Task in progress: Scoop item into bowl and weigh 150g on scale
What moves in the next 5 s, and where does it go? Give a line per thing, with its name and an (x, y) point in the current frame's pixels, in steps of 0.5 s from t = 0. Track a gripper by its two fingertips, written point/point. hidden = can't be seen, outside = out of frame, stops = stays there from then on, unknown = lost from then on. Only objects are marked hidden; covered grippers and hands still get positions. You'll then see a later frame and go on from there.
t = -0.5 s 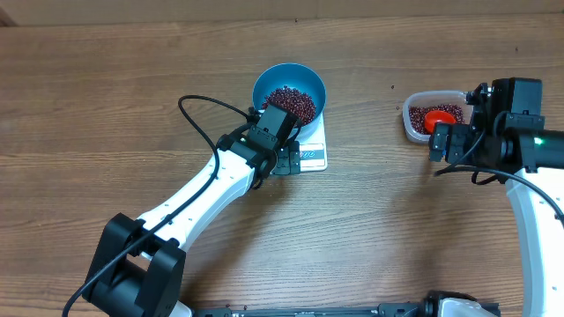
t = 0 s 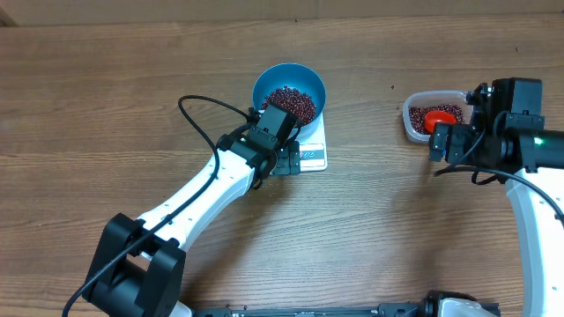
robot's left gripper: (247, 160)/(289, 158) (246, 158)/(288, 158) (229, 124)/(279, 129) (191, 122)/(243, 130) (171, 143)/(220, 155) (152, 163)/(204, 173) (157, 179)/(205, 184) (151, 185)/(199, 186) stops
robot's right gripper: (433, 144)/(483, 150) (433, 144)/(483, 150) (433, 144)/(483, 150) (434, 144)/(483, 150) (433, 144)/(483, 150) (434, 144)/(483, 150) (434, 144)/(483, 150) (433, 144)/(483, 150) (434, 144)/(483, 150) (434, 144)/(483, 150) (442, 124)/(495, 130)

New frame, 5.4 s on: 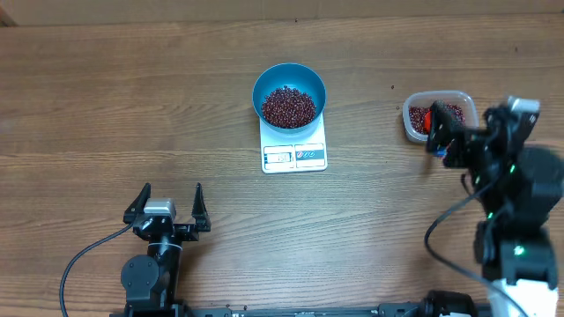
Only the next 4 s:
robot's right gripper: (435, 110)/(483, 115) (420, 143)/(461, 144) (407, 168)/(444, 170) (412, 175)/(451, 177) (416, 175)/(460, 177) stops

